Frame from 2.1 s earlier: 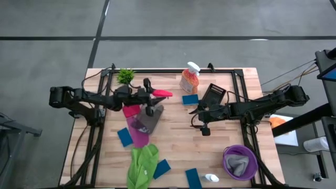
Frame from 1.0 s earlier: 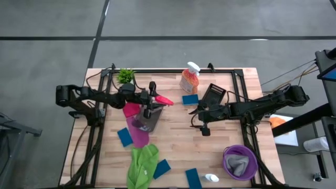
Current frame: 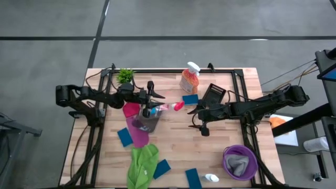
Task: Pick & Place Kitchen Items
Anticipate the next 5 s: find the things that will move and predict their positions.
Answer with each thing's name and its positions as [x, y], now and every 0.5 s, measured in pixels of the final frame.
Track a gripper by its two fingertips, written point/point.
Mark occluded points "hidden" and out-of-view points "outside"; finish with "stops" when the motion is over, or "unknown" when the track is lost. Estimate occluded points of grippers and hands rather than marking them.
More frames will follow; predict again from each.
clear spray bottle with pink nozzle: [160, 108] [160, 107] [160, 107] [160, 107] [162, 106] [166, 105] [166, 105] [166, 105] [166, 105] [165, 104] [161, 102]
gray plastic bin: [148, 115] [148, 115] [148, 115] [148, 115] [151, 116] [157, 116] stops
robot's left gripper: [165, 99]/[164, 104] [161, 99]/[161, 101] [148, 107]/[148, 107] [132, 113]/[133, 113] [139, 119]/[139, 119] [143, 108]/[143, 108] [161, 98]/[163, 103] [170, 94]/[176, 105] [177, 95]/[183, 105] [174, 92]/[180, 101] [173, 89]/[175, 92]
robot's right gripper: [188, 126]/[187, 115] [189, 126]/[188, 115] [189, 124]/[189, 113] [185, 124]/[185, 113] [185, 123]/[186, 112] [185, 122]/[186, 112] [187, 128]/[186, 116] [201, 120]/[200, 108] stops

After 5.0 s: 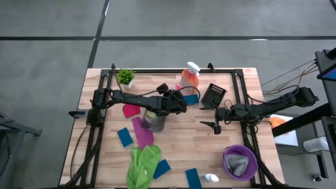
clear spray bottle with pink nozzle: [161, 102] [159, 83] [158, 83] [158, 82] [158, 82] [158, 83] [157, 85] [158, 78] [159, 66] [159, 71] [158, 81]
robot's left gripper: [173, 89]/[175, 92] [176, 89]/[179, 94] [171, 80]/[172, 88] [168, 78]/[168, 86] [168, 77]/[168, 84] [167, 81]/[167, 87] [167, 83]/[166, 90] [168, 80]/[168, 83] [169, 58]/[170, 62] [161, 54]/[164, 58] [148, 74]/[152, 77]

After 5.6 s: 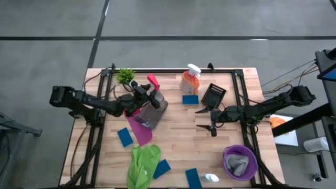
robot's left gripper: [155, 82]/[159, 86] [156, 85]/[159, 87] [156, 85]/[160, 88] [155, 85]/[163, 91] [154, 86]/[162, 92] [151, 91]/[160, 97] [149, 101]/[157, 108] [149, 114]/[156, 123] [149, 124]/[152, 135] [148, 127]/[150, 138] [148, 127]/[150, 138]
robot's right gripper: [196, 125]/[195, 114] [196, 125]/[195, 114] [196, 125]/[195, 114] [196, 125]/[195, 114] [196, 125]/[195, 114] [196, 125]/[195, 114] [196, 125]/[195, 113] [190, 113]/[191, 102] [186, 88]/[190, 76] [193, 71]/[198, 61] [191, 74]/[194, 65]

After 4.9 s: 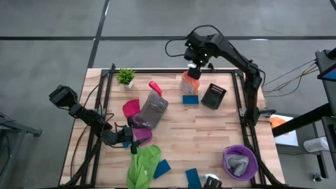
orange spray bottle: [191, 80] [191, 80] [189, 76] [174, 56] [156, 58] [149, 79] [150, 94] [152, 104] [154, 108] [153, 109] [151, 110]
robot's left gripper: [148, 127]/[150, 138] [148, 127]/[150, 138] [148, 127]/[150, 137] [148, 126]/[150, 137] [143, 129]/[144, 141] [130, 128]/[130, 141] stops
robot's right gripper: [191, 74]/[195, 65] [190, 76]/[193, 68] [191, 72]/[192, 68] [186, 53]/[187, 49] [175, 56]/[176, 51] [168, 74]/[168, 69] [164, 92]/[164, 87] [162, 99]/[161, 95] [161, 101]/[161, 97] [161, 102]/[161, 98] [157, 107]/[156, 96]

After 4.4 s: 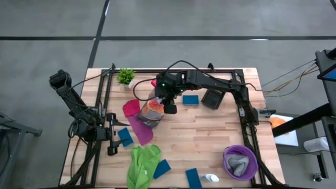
robot's right gripper: [161, 102]/[161, 98] [158, 106]/[158, 96] [151, 109]/[150, 97] [145, 130]/[144, 126] [141, 135]/[141, 135] [142, 122]/[142, 122] [142, 130]/[142, 130] [139, 148]/[139, 148] [168, 143]/[167, 140] [196, 159]/[194, 146] [210, 178]/[210, 165]

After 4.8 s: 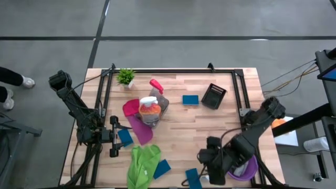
small white bottle: [211, 178] [211, 178] hidden hidden hidden hidden hidden hidden hidden [188, 160] [164, 150]
robot's right gripper: [206, 171]/[206, 158] [212, 183]/[213, 171] [213, 184]/[215, 172] [212, 185]/[214, 173] [211, 186]/[213, 173] [211, 185]/[213, 173] [212, 181]/[212, 177] [212, 181]/[212, 177] [213, 176]/[213, 171] [196, 157]/[196, 153] [167, 154]/[166, 150]

